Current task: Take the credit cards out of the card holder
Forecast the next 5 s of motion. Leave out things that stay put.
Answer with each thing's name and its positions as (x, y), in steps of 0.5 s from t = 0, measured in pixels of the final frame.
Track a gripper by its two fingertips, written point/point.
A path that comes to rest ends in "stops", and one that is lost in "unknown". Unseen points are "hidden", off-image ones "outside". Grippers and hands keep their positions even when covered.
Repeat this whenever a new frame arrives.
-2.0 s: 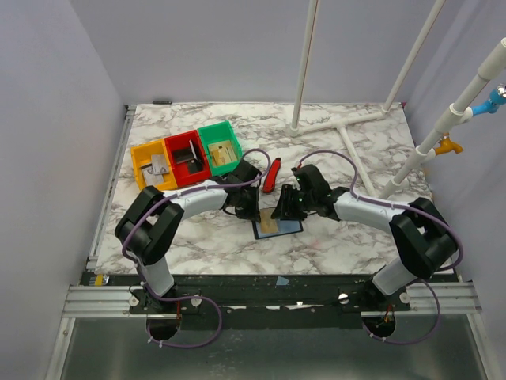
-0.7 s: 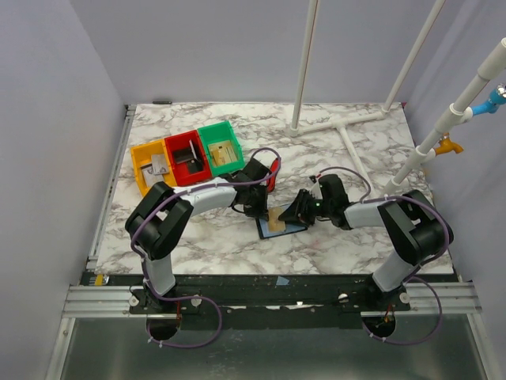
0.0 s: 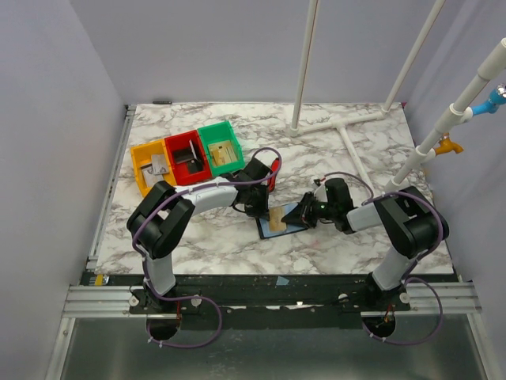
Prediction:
gold credit card: (277, 219) (277, 219) (278, 219) (282, 218) (286, 218) (287, 218) (287, 218) (287, 218) (289, 218) (294, 218) (298, 218)
robot's right gripper: (283, 219)/(284, 220) (283, 218)/(283, 219) (284, 219)/(284, 219) (289, 219)/(289, 219) (293, 219)/(293, 219) (295, 219)/(295, 219) (294, 218)/(294, 219) (294, 219)/(294, 219) (298, 217)/(298, 217) (303, 218)/(303, 218) (307, 217)/(307, 217)

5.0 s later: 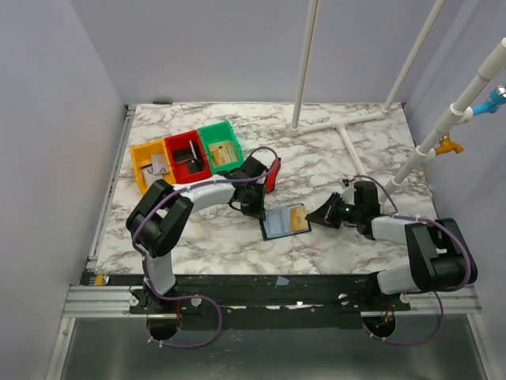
gold credit card: (298, 218) (298, 210) (296, 202) (293, 194) (293, 189) (282, 186) (235, 151) (223, 149) stops
robot's left gripper: (264, 218)/(264, 218) (260, 213)/(269, 213) (270, 204)/(287, 200) (287, 196)/(297, 190) (294, 191)/(294, 191) (286, 191)/(286, 191) (235, 149)/(235, 149) (224, 143)/(224, 143) (224, 143)/(224, 143) (216, 147)/(228, 141) (207, 133)/(229, 123)
robot's right gripper: (307, 217)/(307, 217) (307, 209)/(307, 209) (304, 200)/(304, 200) (302, 193)/(302, 193) (302, 193)/(302, 193) (301, 182)/(309, 195) (302, 185)/(312, 198) stops

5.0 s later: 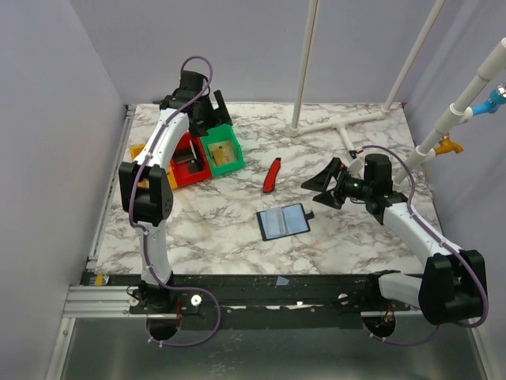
robot's left gripper: (207, 134)/(229, 123) (202, 136)/(226, 127) (216, 169)/(241, 162) (237, 212)/(259, 206) (251, 218)/(267, 214) (259, 224)/(262, 223) (260, 226)/(260, 226) (262, 225)/(262, 225) stops
robot's right gripper: (303, 185)/(314, 198) (303, 185)/(313, 198) (297, 191)/(312, 201) (282, 202)/(303, 207) (284, 207)/(306, 211) (285, 209)/(308, 214) (287, 210)/(309, 214) (287, 210)/(308, 215) (288, 213)/(304, 217) (279, 210)/(296, 214) (268, 211)/(284, 215)

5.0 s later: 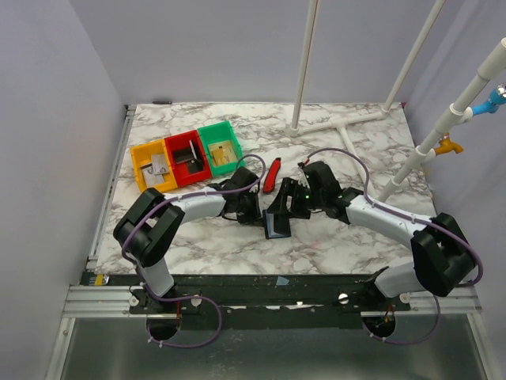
black card holder: (277, 223) (279, 222) (282, 222) (287, 222) (287, 221) (281, 220) (270, 219) (264, 219) stops
robot's left gripper: (264, 224)/(264, 224) (255, 217)/(255, 217) (254, 217)/(254, 217) (254, 217)/(254, 217) (254, 218)/(254, 218) (255, 217)/(255, 217) (253, 217)/(253, 217) (233, 215)/(233, 215) (231, 217)/(231, 217) (224, 197)/(239, 195) (209, 177)/(236, 175)
robot's right gripper: (268, 211)/(284, 215) (261, 202)/(276, 206) (262, 202)/(280, 206) (303, 200)/(326, 208) (294, 216)/(312, 228) (289, 205)/(303, 217) (270, 205)/(285, 214) (248, 211)/(265, 218) (241, 214)/(259, 220) (245, 187)/(264, 192) (263, 169)/(284, 173)

